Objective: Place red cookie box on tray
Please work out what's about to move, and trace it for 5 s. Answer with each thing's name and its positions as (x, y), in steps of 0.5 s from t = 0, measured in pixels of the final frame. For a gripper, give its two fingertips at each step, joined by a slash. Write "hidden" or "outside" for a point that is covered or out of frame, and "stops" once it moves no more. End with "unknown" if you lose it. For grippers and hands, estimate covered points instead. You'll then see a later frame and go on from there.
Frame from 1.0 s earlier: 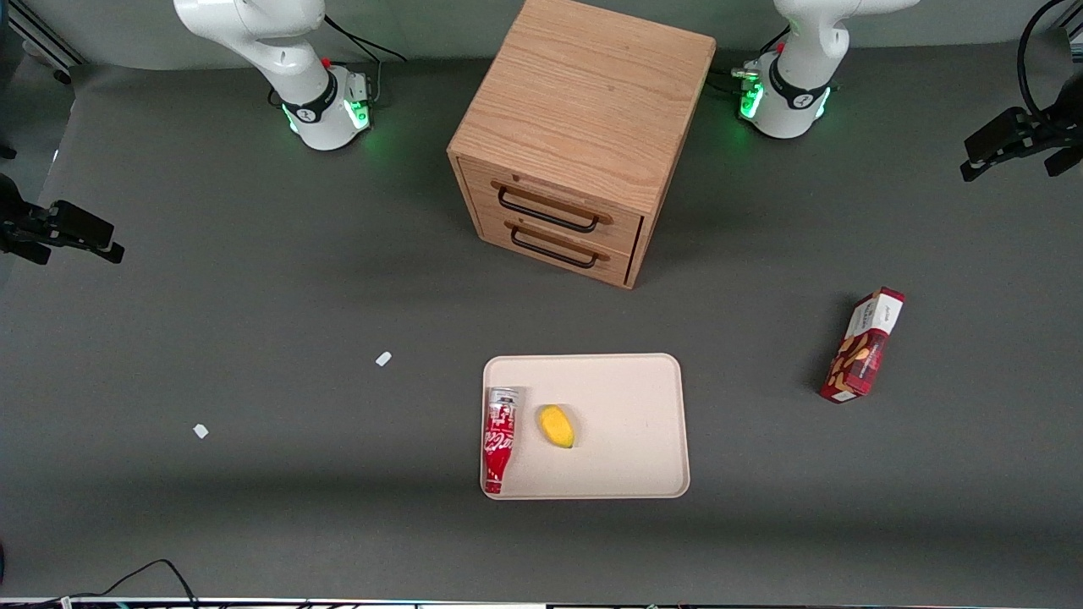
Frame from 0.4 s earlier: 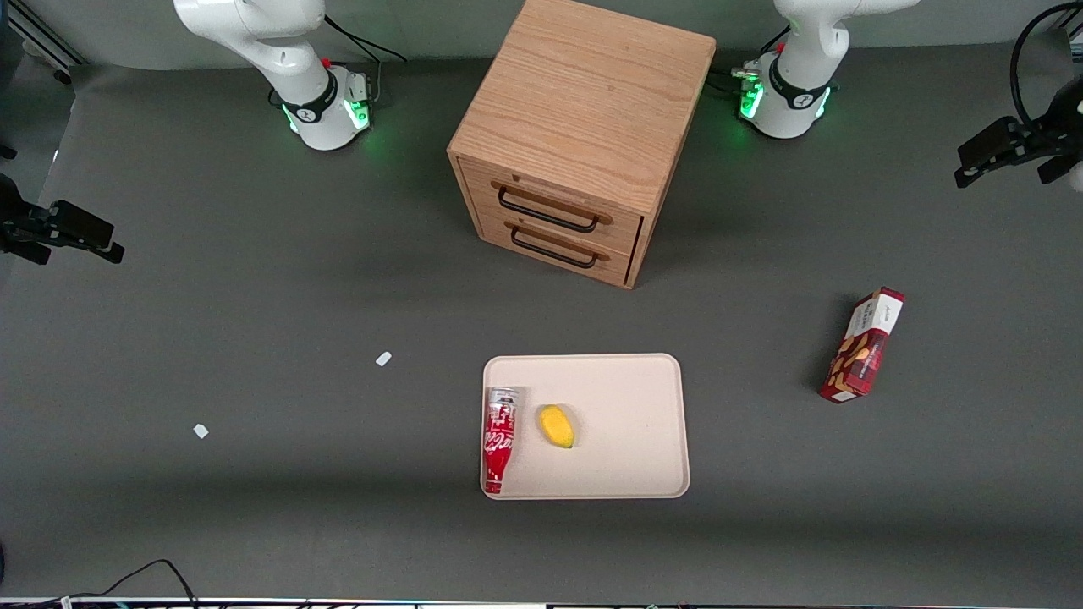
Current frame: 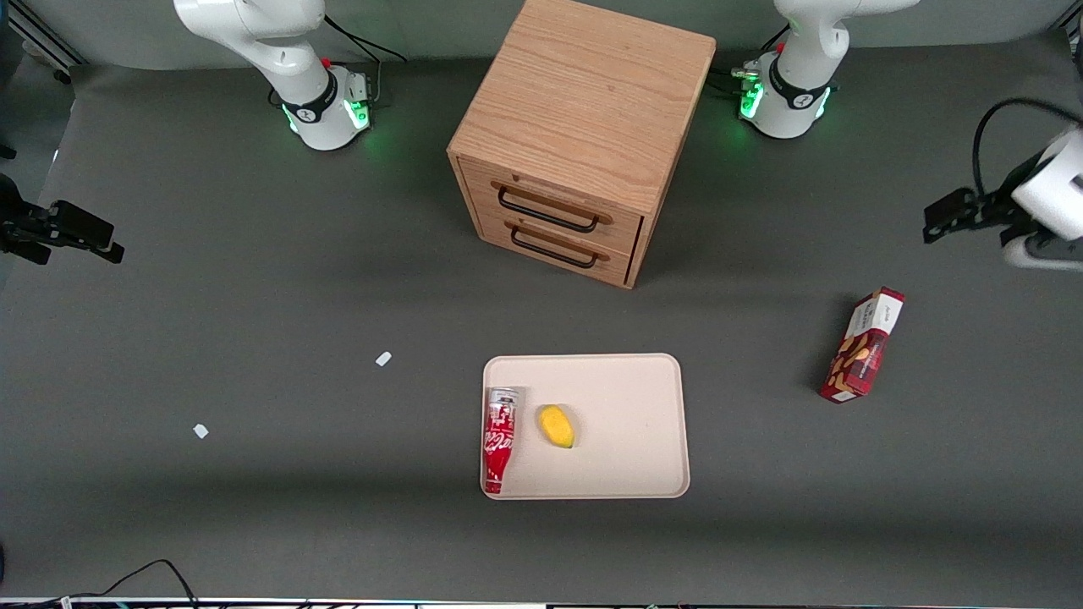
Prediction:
red cookie box: (863, 345) (863, 345) (863, 345) (863, 345) (863, 345) (863, 349) (849, 353) (797, 370) (695, 405) (675, 420) (672, 423)
gripper: (928, 237)/(999, 241) (889, 316)/(950, 331) (858, 345)/(910, 361) (838, 340)/(886, 355) (846, 344)/(875, 352) (857, 350)/(865, 353) (879, 354)/(887, 356) (788, 371)/(796, 372) (682, 410)/(690, 411) (668, 423)/(675, 423) (664, 427)/(680, 427)

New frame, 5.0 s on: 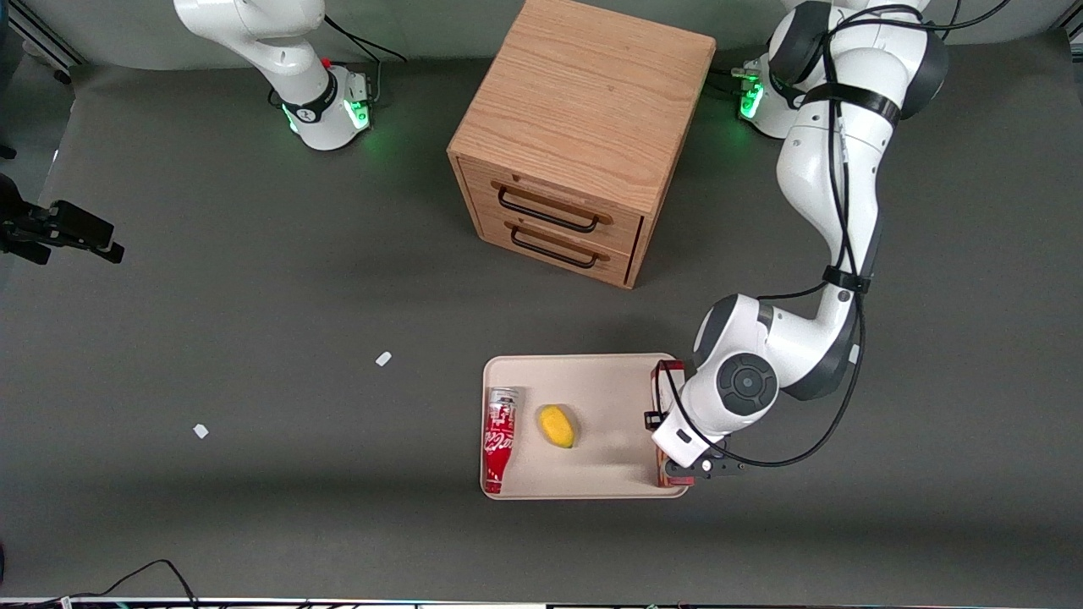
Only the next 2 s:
gripper: (662, 429)/(682, 428) (646, 432)/(695, 430) (676, 439)/(729, 434) (830, 342)/(895, 333) (971, 247)/(1047, 245)

